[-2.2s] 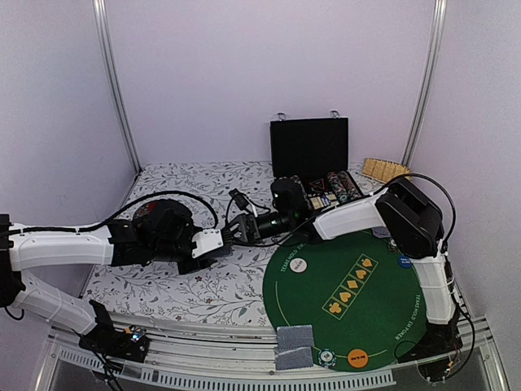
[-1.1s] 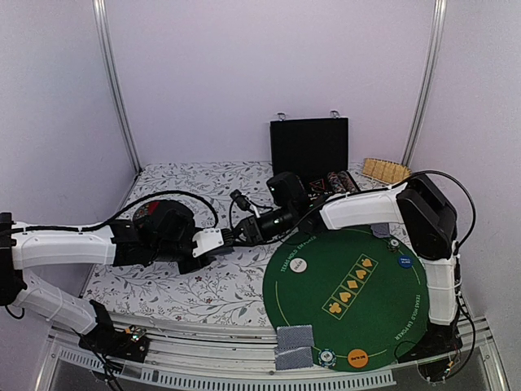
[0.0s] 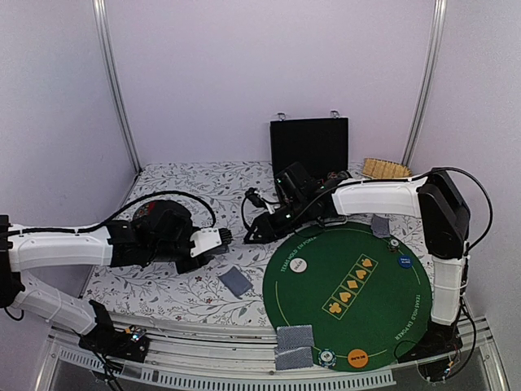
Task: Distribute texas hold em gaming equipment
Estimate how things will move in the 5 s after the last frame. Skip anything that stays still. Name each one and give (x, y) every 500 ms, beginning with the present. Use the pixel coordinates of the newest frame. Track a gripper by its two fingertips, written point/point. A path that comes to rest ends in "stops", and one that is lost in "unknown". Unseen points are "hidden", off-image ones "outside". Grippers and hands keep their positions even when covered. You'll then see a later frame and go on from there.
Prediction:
blue-backed card deck: (216, 247) (210, 244) (207, 244) (207, 245) (206, 246) (202, 250) (201, 250) (201, 249) (199, 245) (197, 240) (197, 239)
robot's left gripper: (208, 242)/(213, 258) (202, 235)/(207, 251) (200, 238)/(205, 254) (200, 238)/(205, 255) (199, 238)/(205, 255) (196, 236)/(201, 253) (190, 244)/(194, 261) (193, 241)/(197, 258) (192, 239)/(197, 256) (187, 234)/(193, 249) (189, 234)/(195, 250)
robot's right gripper: (244, 243)/(252, 240) (235, 278)/(249, 272) (235, 279)/(239, 277) (238, 280)/(238, 280) (242, 263)/(251, 259) (221, 294)/(245, 272) (217, 296)/(230, 279) (228, 296)/(242, 278) (224, 304)/(236, 283) (229, 302)/(237, 287) (236, 292)/(238, 290)

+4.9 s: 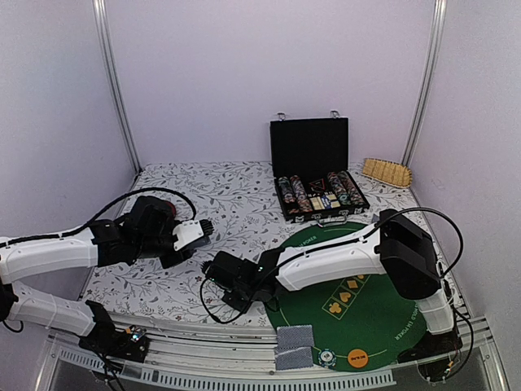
five of clubs card: hidden hidden (272, 312) (272, 312) (272, 312) hidden (271, 307) (274, 305) (299, 306) (324, 315) (325, 316)
robot's right gripper: (234, 293)/(237, 289) (243, 286)/(243, 286) (287, 287)/(287, 287) (267, 291)/(281, 282) (257, 327)/(268, 298) (263, 330)/(263, 303) (259, 316)/(259, 298) (259, 313)/(260, 300) (280, 293)/(285, 281) (314, 316)/(320, 306) (319, 313)/(330, 297)

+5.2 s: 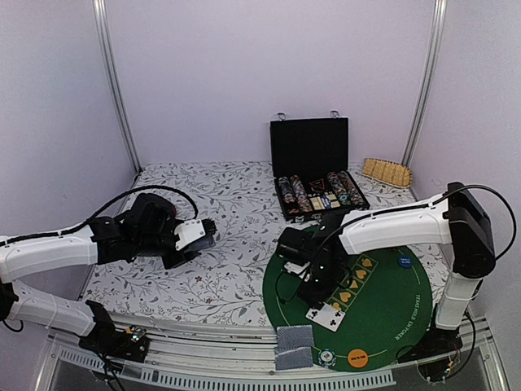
five of spades card: hidden hidden hidden hidden hidden hidden hidden (208, 244) (209, 245) (210, 245) (218, 235)
robot's right gripper: (311, 308)/(324, 291) (317, 338)/(319, 336) (320, 330)/(320, 330) (318, 324)/(321, 322) (250, 213)/(267, 211) (214, 227)/(225, 229) (203, 237)/(212, 241) (203, 248)/(210, 250) (212, 244)/(217, 245) (215, 241)/(218, 241) (221, 236)/(221, 236)

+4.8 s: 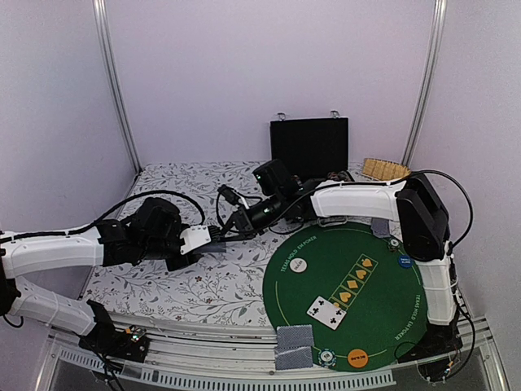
five of spades card: (211, 245) (228, 220) hidden (327, 288) (333, 295) (336, 297) stops
robot's right gripper: (217, 240)/(218, 240) (237, 211)/(237, 211) (327, 248)/(327, 248) (329, 281)/(329, 281) (342, 306)/(342, 306) (342, 302)/(342, 302) (341, 306)/(341, 306) (353, 315)/(346, 303) (310, 262)/(319, 225) (248, 200)/(261, 205) (213, 229)/(223, 235)

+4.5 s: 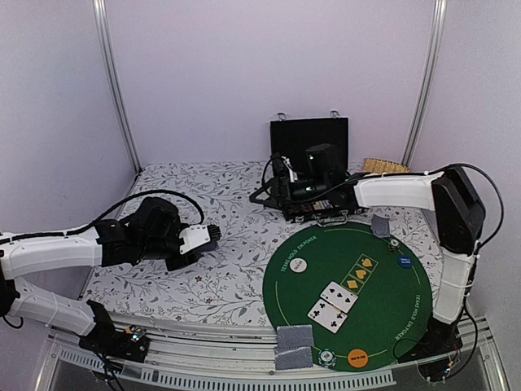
spades face card: hidden hidden hidden hidden hidden hidden (207, 242) (209, 240) (221, 221) (311, 231) (332, 261)
robot's right gripper: (248, 200)/(261, 205) (213, 229)/(223, 235) (199, 239)/(208, 245) (200, 245)/(207, 248) (208, 240)/(212, 240) (198, 240)/(206, 241) (210, 240)/(215, 240) (215, 237)/(215, 237) (231, 216)/(231, 216) (318, 225)/(318, 225) (345, 261)/(345, 261)

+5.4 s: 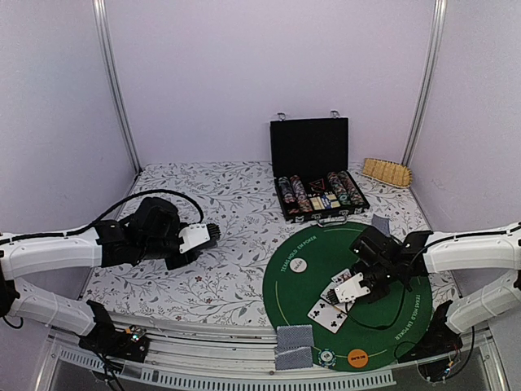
robot's right gripper: (355, 289)/(355, 289) (362, 291)/(362, 291) (359, 288)/(359, 288) (367, 289)/(359, 278) (298, 189)/(313, 175) (222, 219)/(232, 224) (208, 233)/(218, 239) (204, 237)/(212, 241) (200, 243)/(208, 245) (211, 236)/(217, 236) (217, 234)/(217, 234)

